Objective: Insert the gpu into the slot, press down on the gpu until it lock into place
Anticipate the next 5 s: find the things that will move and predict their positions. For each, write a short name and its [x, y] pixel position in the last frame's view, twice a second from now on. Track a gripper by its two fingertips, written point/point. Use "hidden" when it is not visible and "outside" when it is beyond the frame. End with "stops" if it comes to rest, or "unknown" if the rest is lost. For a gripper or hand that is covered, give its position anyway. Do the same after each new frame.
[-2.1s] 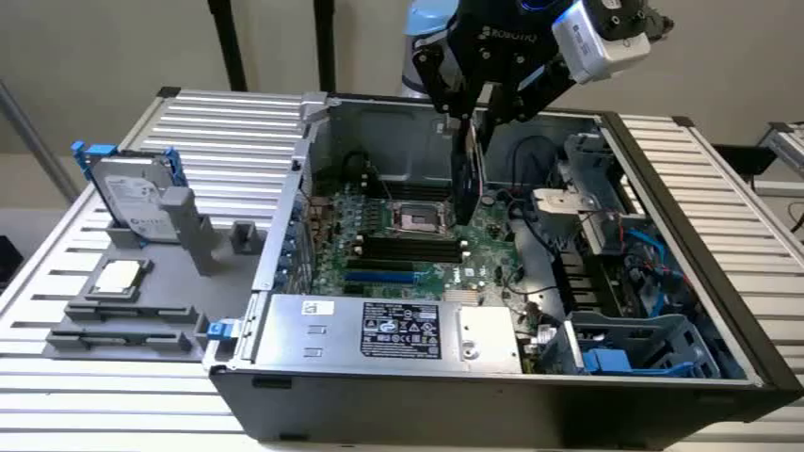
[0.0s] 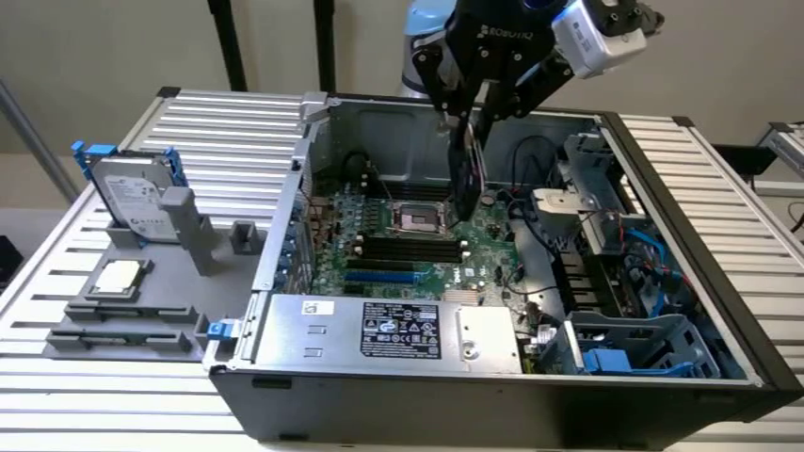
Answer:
graphics card with black cooler: [466, 167] [464, 167] [462, 169] [460, 170] [459, 171] [457, 171] [455, 172] [453, 173] stops
gripper: [472, 140]/[456, 139] [470, 142]/[455, 142] [468, 144]/[453, 146] [467, 147]/[453, 149] [466, 149]/[452, 152] [464, 152]/[451, 156] [464, 154]/[452, 159] [464, 156]/[453, 162] stops

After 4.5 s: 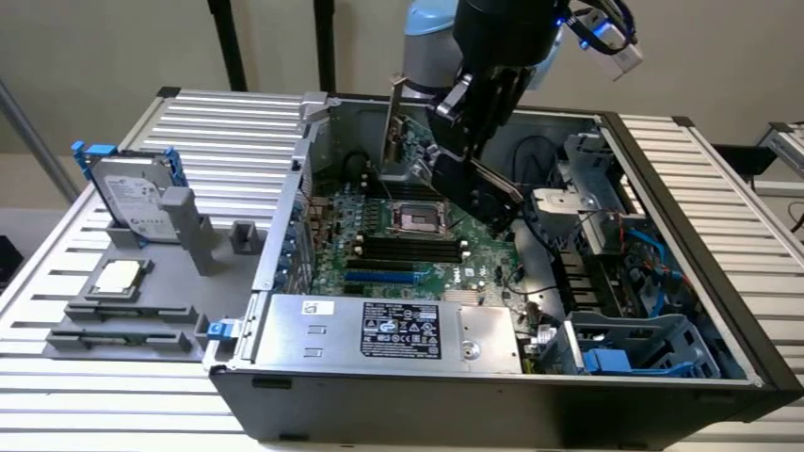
graphics card with black cooler: [450, 175] [447, 175] [445, 175] [444, 176] [442, 177] [441, 178] [439, 179] [438, 181] [436, 183] [434, 186] [429, 190]
gripper: [464, 160]/[456, 167] [463, 160]/[455, 168] [461, 160]/[454, 169] [458, 161]/[453, 170] [456, 162]/[452, 171] [455, 163]/[452, 173] [455, 165]/[454, 175] [456, 166]/[456, 176] [458, 168]/[459, 178] [457, 169]/[459, 180] [440, 174]/[441, 184]

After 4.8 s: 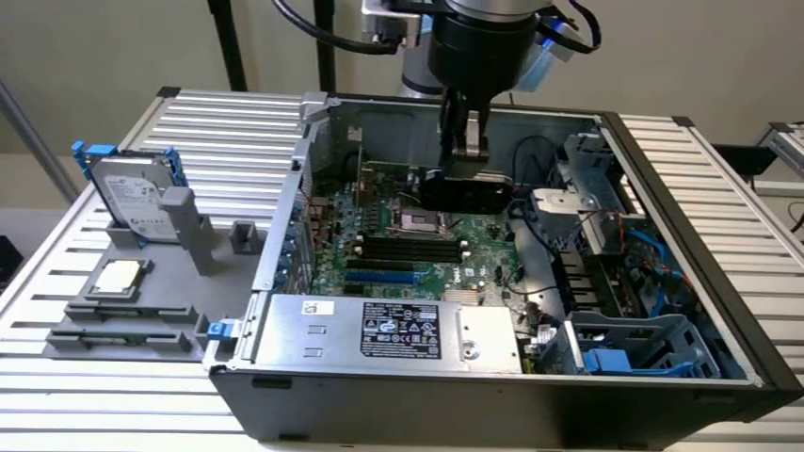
graphics card with black cooler: [433, 187] [423, 195] [413, 202] [403, 210] [393, 217] [389, 223] [386, 228] [383, 233] [381, 238] [379, 243] [378, 246]
gripper: [447, 171]/[449, 182] [430, 179]/[431, 190] [419, 188]/[420, 199] [415, 195]/[415, 206] [411, 201]/[412, 212] [408, 207]/[408, 218] [405, 213]/[405, 223] [402, 218]/[402, 229] [399, 223]/[399, 234] [398, 228]/[398, 239] [398, 233]/[398, 244]

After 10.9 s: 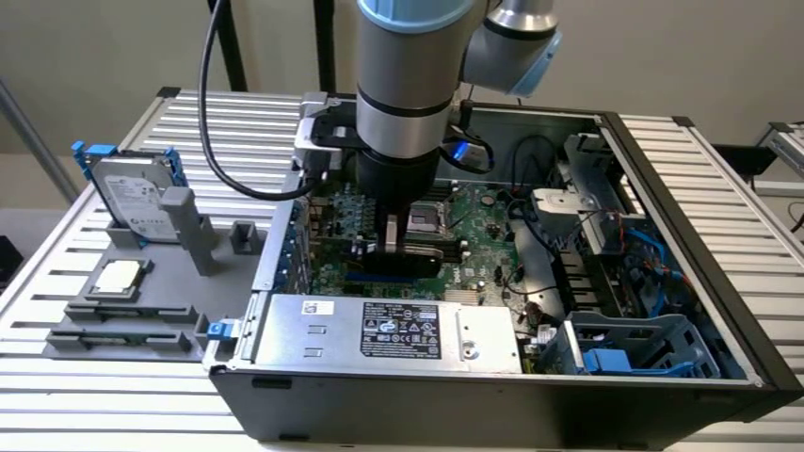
gripper: [394, 242]/[394, 252] [394, 243]/[394, 253] [394, 243]/[393, 254] [393, 244]/[393, 255] [393, 246]/[393, 256] [393, 247]/[393, 257] [393, 248]/[393, 258] [393, 248]/[393, 259] [393, 244]/[393, 259] [393, 233]/[393, 248] [393, 224]/[393, 239]

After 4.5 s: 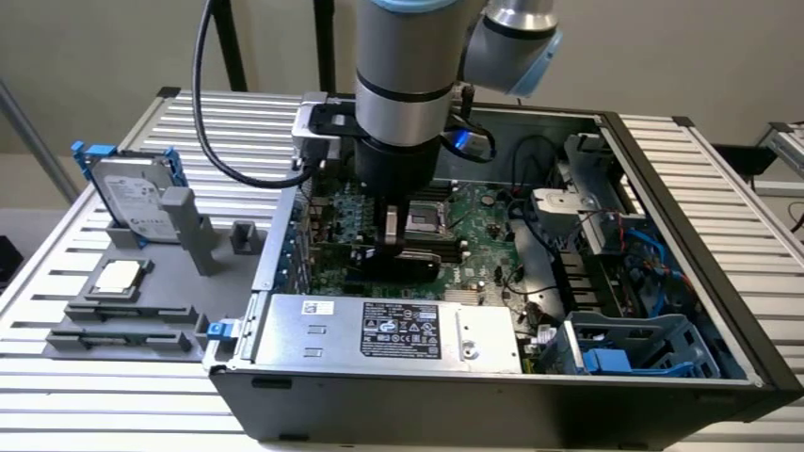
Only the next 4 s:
gripper: [393, 233]/[393, 248] [393, 224]/[393, 239] [392, 230]/[392, 232] [388, 233]/[388, 233] [386, 236]/[386, 237] [385, 239]/[385, 240] [384, 241]/[384, 241] [384, 242]/[384, 242] [384, 234]/[384, 235]

